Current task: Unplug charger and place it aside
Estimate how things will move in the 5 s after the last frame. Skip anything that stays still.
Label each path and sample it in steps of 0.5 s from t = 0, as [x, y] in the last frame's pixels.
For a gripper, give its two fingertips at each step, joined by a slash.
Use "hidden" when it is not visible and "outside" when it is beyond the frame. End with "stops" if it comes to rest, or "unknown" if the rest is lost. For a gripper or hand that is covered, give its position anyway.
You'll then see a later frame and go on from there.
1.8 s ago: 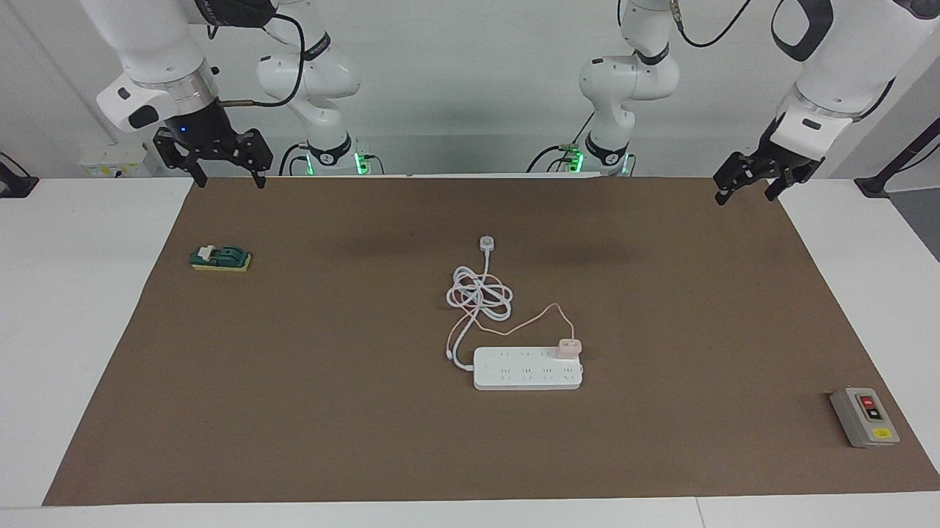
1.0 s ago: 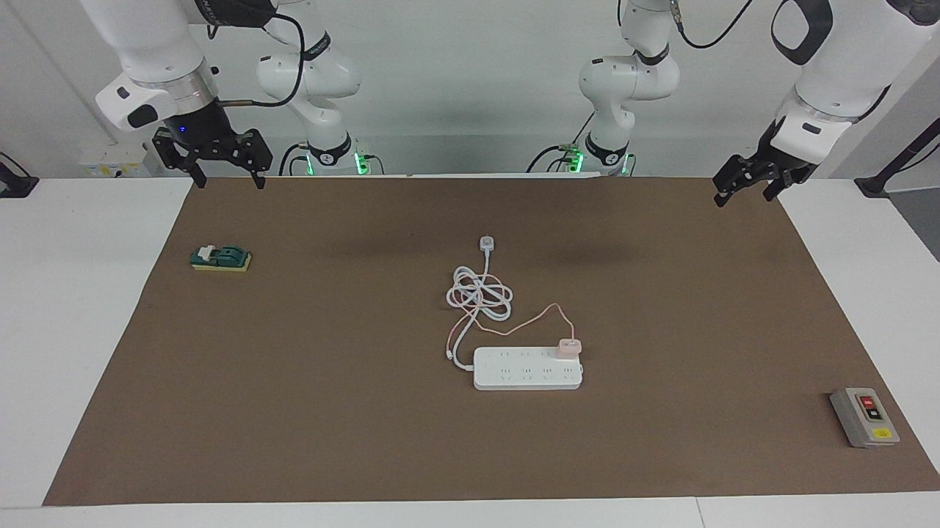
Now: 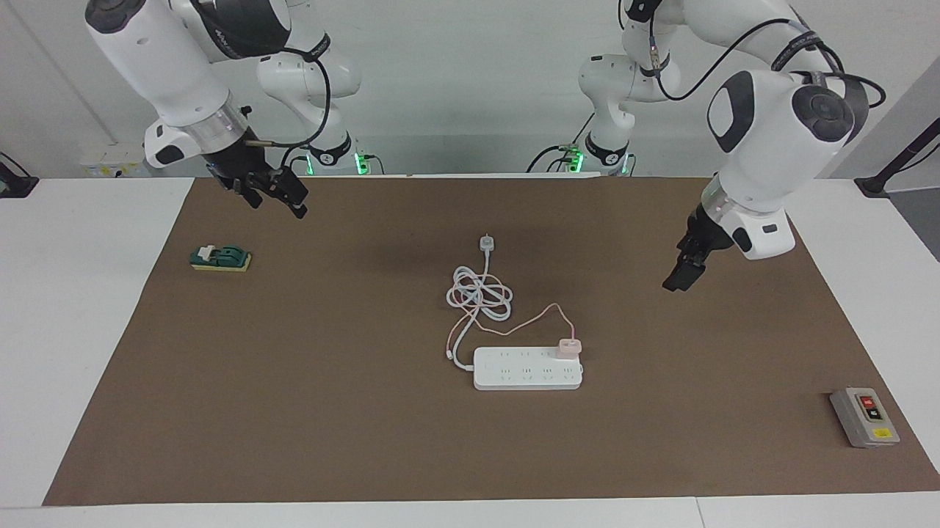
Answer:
robot's left gripper: [672, 285]/[684, 249] [615, 349]/[608, 307] [592, 359]/[584, 318] [584, 364]/[577, 323] [580, 369]/[574, 328] [577, 369]/[572, 330] [577, 369]/[572, 334] [574, 359]/[572, 345] stops
robot's right gripper: [259, 204]/[301, 213] [362, 243]/[385, 270] [437, 285]/[447, 322] [488, 329]/[489, 370] [504, 346]/[507, 387] [505, 346]/[508, 387] stops

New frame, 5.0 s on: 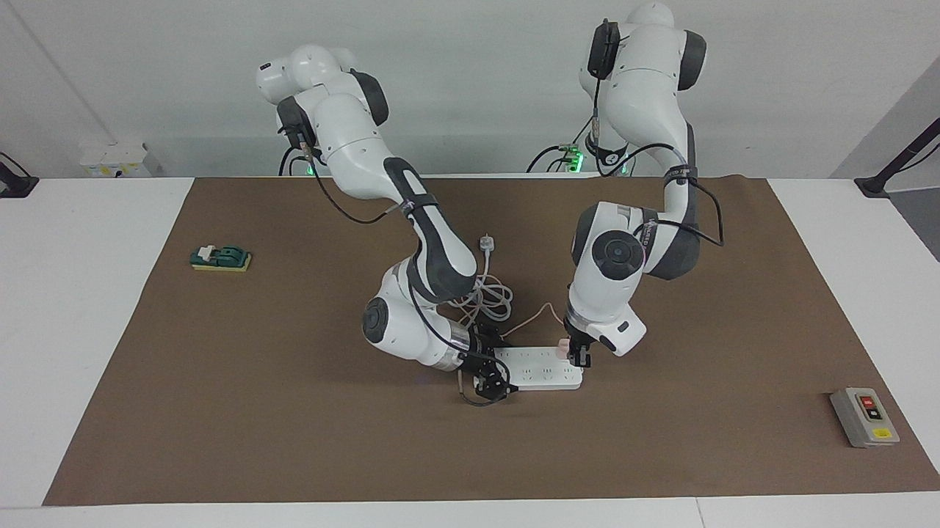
pink charger with cable: [570, 348] [583, 322] [605, 295] [656, 265] [688, 257] [690, 263] stops
robot's left gripper: [573, 357]/[573, 345] [582, 342]/[581, 329] [607, 302]/[612, 291] [657, 269]/[668, 263] [684, 262]/[696, 260] [687, 263]/[698, 264] [680, 270]/[690, 271] [679, 274]/[689, 275] [684, 273]/[697, 275] [704, 256]/[737, 263] [735, 244]/[770, 247]
robot's right gripper: [509, 351]/[514, 388] [509, 351]/[515, 388] [510, 351]/[515, 388] [510, 351]/[515, 388] [514, 348]/[520, 388] [478, 332]/[480, 375] [415, 304]/[419, 346] [332, 277]/[352, 307] [256, 278]/[298, 288] [193, 251]/[247, 250] [181, 203]/[236, 198]

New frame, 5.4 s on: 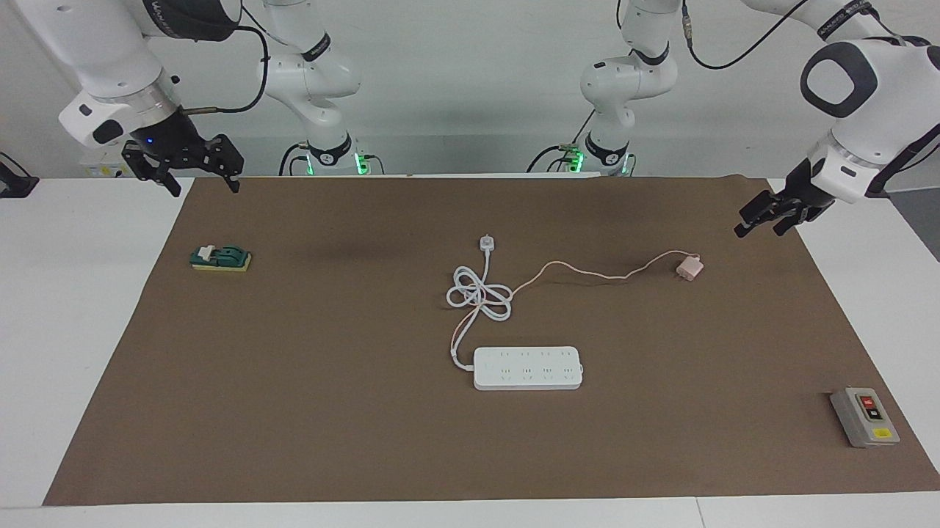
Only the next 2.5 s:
robot's left gripper: [741, 233]/[777, 231] [730, 211]/[772, 202] [711, 214]/[754, 207] [707, 210]/[751, 204] stops

